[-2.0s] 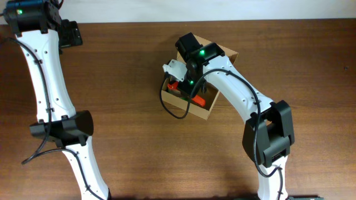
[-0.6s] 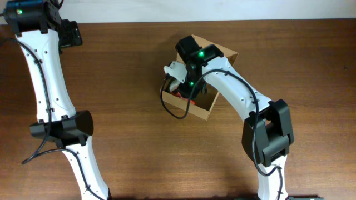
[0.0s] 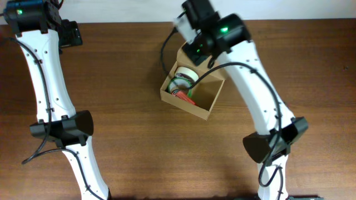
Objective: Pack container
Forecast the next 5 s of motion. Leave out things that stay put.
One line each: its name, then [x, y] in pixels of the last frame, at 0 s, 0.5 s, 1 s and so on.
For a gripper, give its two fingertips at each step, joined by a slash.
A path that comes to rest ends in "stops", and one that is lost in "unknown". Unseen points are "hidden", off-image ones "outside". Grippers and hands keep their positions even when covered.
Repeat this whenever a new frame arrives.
blue pen: hidden [263, 121] [263, 121] [263, 121] [263, 121] [263, 121] [263, 106] [248, 82] [217, 78] [199, 87] [191, 94]
robot's right gripper: [193, 53]/[205, 43] [268, 55]/[281, 54] [278, 79]/[304, 78] [266, 110]/[288, 109] [256, 122]/[272, 121] [257, 122]/[266, 123] [260, 118]/[260, 118] [259, 70]/[260, 70] [209, 81]/[210, 80] [199, 87]/[200, 87] [189, 94]/[190, 94]

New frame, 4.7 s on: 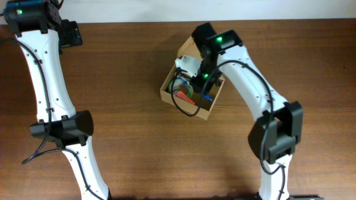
blue pen: [196, 90] [188, 97] hidden hidden hidden hidden hidden hidden hidden hidden hidden
white marker with black cap: hidden [286, 119] [286, 119] [286, 119] [286, 119] [287, 119] [288, 119] [289, 119] [289, 111] [278, 79] [219, 58]
robot's right gripper: [195, 90]/[195, 90] [187, 98]/[187, 98] [185, 105]/[187, 99] [198, 86]/[204, 78] [272, 62]/[287, 57] [277, 107]/[292, 105] [283, 119]/[297, 118] [283, 125]/[293, 125] [287, 123]/[287, 123] [286, 74]/[286, 74] [216, 64]/[216, 64]

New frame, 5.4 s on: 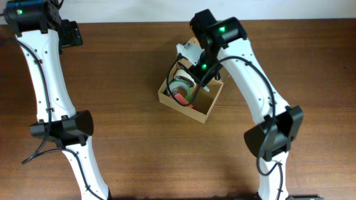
cardboard box with hinged lid: [197, 80] [197, 80] [197, 80] [197, 80] [197, 81] [197, 81] [197, 81] [197, 81] [197, 81] [195, 79] [190, 76]
white marker with black cap: [194, 77] [191, 96] [184, 100] [182, 100] [181, 101] hidden hidden hidden hidden hidden hidden
robot's left gripper: [39, 48]/[73, 41] [39, 48]/[73, 41] [39, 48]/[73, 41] [39, 48]/[73, 41] [39, 48]/[73, 41] [39, 48]/[73, 41] [39, 48]/[73, 41] [39, 48]/[73, 41] [48, 36]/[79, 28] [66, 40]/[94, 31] [79, 53]/[105, 45]
robot's right gripper: [197, 80]/[197, 80] [194, 99]/[194, 99] [187, 102]/[188, 102] [186, 104]/[186, 103] [185, 106]/[191, 99] [191, 65]/[201, 55] [303, 44]/[327, 42] [306, 81]/[321, 88] [266, 90]/[268, 91] [239, 72]/[239, 72] [218, 65]/[218, 65]

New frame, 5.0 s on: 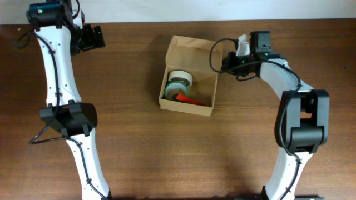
cardboard box with hinged lid: [190, 76] [189, 75] [188, 75] [186, 73] [184, 70] [181, 67] [180, 67] [181, 71] [182, 77] [183, 82] [183, 83]
red utility knife: [189, 100] [189, 99] [189, 98] [189, 97] [187, 95] [186, 93] [186, 93] [186, 93] [186, 93] [186, 93] hidden
white tape roll: [180, 78] [178, 78] [176, 78] [174, 77] [172, 76] [170, 74] [169, 74] [169, 74] [169, 74] hidden hidden
robot's left gripper: [79, 53]/[105, 45] [126, 50]/[129, 49] [155, 53]/[155, 53] [168, 61]/[168, 61] [168, 57]/[168, 57] [165, 40]/[165, 40] [165, 39]/[165, 39] [161, 32]/[161, 32] [168, 51]/[168, 51] [171, 47]/[171, 47] [176, 56]/[176, 56]
robot's right gripper: [218, 65]/[218, 65] [220, 65]/[220, 65] [221, 65]/[221, 65] [214, 63]/[214, 63] [208, 56]/[208, 56] [208, 45]/[208, 45] [208, 41]/[208, 41] [210, 38]/[210, 38] [211, 46]/[211, 46] [217, 59]/[217, 59] [219, 65]/[219, 65]

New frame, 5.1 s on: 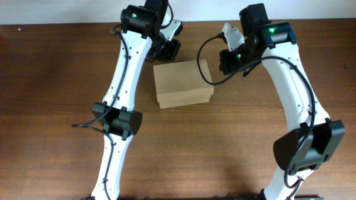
robot's left gripper: [174, 59]/[174, 59] [165, 77]/[165, 77] [161, 89]/[161, 89] [161, 92]/[161, 92] [128, 50]/[132, 50] [76, 50]/[96, 48] [70, 51]/[102, 47] stops
robot's right gripper: [220, 68]/[220, 68] [216, 76]/[216, 76] [211, 90]/[211, 90] [211, 89]/[211, 89] [253, 50]/[253, 50] [272, 54]/[283, 55] [263, 53]/[291, 56] [263, 53]/[292, 56] [267, 29]/[297, 31] [269, 81]/[302, 80] [250, 121]/[281, 116]

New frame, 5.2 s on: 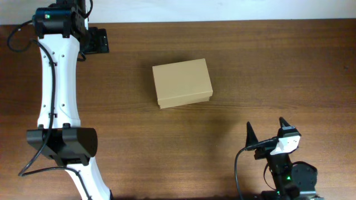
robot's left gripper: [70, 51]/[102, 47] [70, 51]/[102, 47] [70, 51]/[102, 47] [73, 58]/[105, 54] [72, 126]/[106, 122] [62, 110]/[97, 102] [71, 121]/[103, 114] [82, 127]/[112, 120] stops
robot's right gripper: [249, 123]/[279, 118] [245, 126]/[273, 122] stops

